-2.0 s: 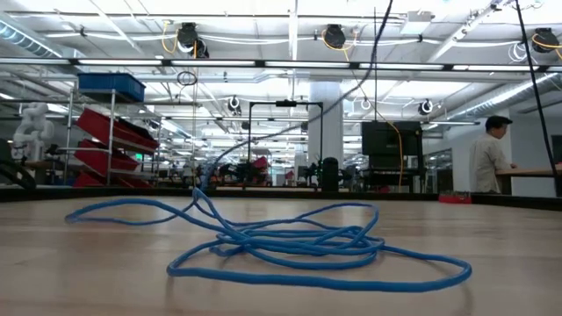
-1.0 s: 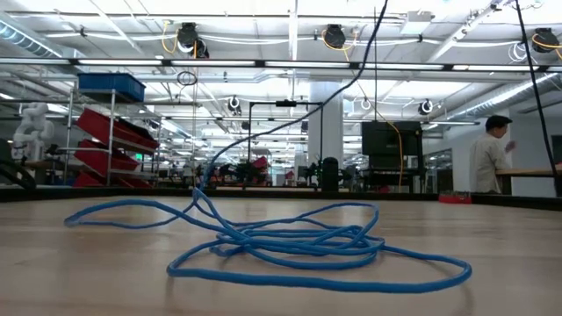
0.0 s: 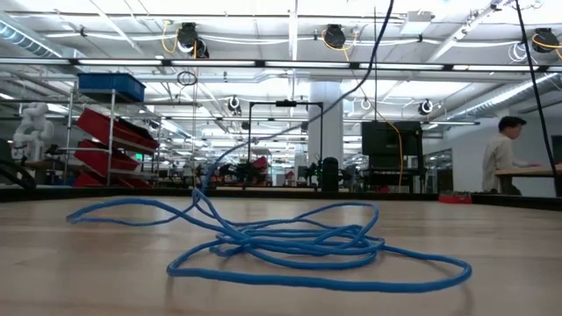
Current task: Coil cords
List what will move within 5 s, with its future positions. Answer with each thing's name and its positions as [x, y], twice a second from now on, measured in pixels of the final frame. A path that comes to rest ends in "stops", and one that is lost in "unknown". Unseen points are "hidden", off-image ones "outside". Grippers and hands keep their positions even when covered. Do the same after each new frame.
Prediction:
blue cord: [289, 234] [280, 235] [272, 236] [269, 235] [265, 234] [262, 229] [273, 230] stops

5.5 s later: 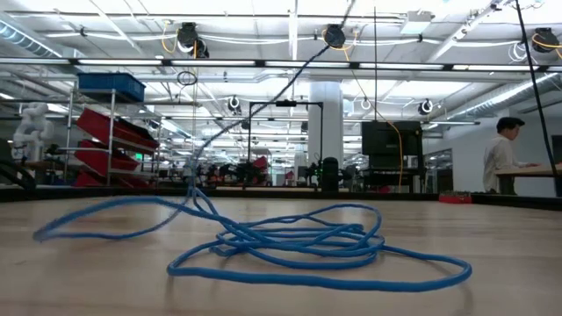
blue cord: [276, 235] [272, 236] [269, 236] [262, 235] [255, 233] [255, 233] [255, 233] [253, 235] [262, 235] [285, 231] [296, 234]

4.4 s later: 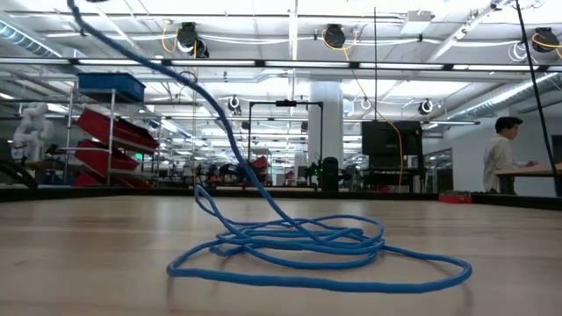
blue cord: [283, 231] [295, 233] [301, 234] [306, 235] [307, 235] [300, 232] [297, 231] [305, 234] [316, 238] [326, 242] [329, 243]

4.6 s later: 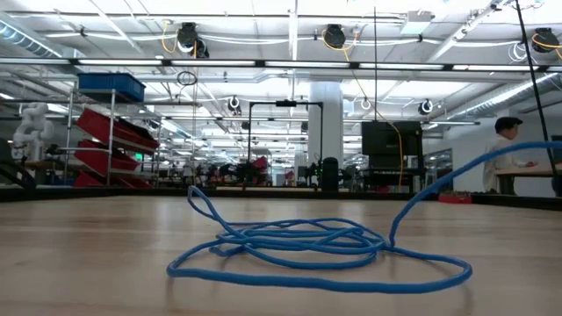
blue cord: [328, 242] [329, 243] [329, 243] [329, 243] [329, 243] [329, 243] [329, 244] [326, 240] [323, 237] stops

